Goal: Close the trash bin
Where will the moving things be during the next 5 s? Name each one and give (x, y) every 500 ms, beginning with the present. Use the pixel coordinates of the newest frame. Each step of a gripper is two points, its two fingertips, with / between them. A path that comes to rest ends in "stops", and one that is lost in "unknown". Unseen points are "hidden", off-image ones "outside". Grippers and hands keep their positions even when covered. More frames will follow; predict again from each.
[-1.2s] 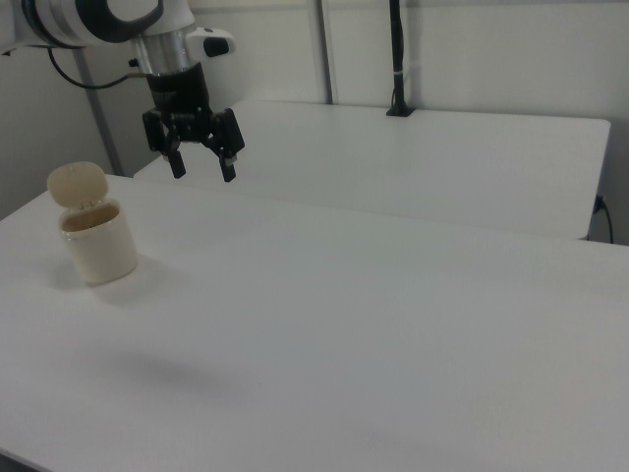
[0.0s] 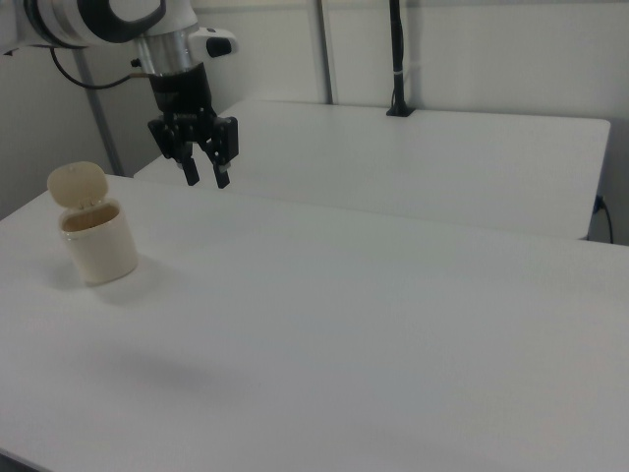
cream trash bin lid: (78, 185) (78, 185) (78, 185) (78, 185) (78, 185) (79, 189) (82, 196) (85, 203) (88, 209) (90, 213) (90, 214)
gripper: (226, 186)/(198, 184) (212, 187)/(206, 187) (165, 160)/(164, 160) (110, 141)/(109, 141) (75, 147)/(75, 147) (65, 159)/(65, 159) (69, 176)/(69, 176) (76, 196)/(76, 196) (89, 218)/(89, 218) (93, 219)/(93, 219) (129, 185)/(129, 185)

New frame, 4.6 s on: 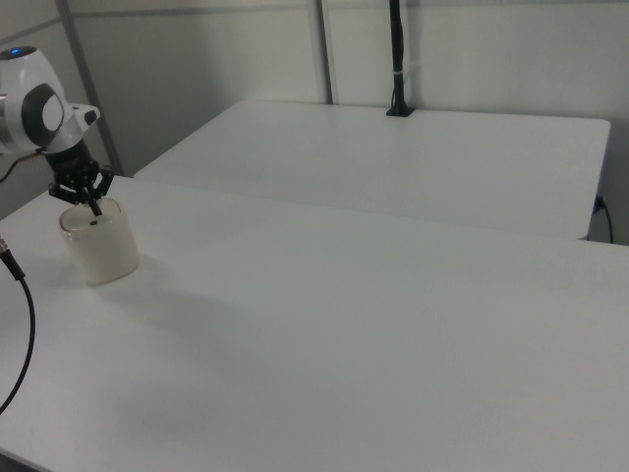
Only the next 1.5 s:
gripper: (100, 212)/(100, 212) (145, 180)/(144, 180) (178, 185)/(178, 185) (200, 192)/(180, 191)

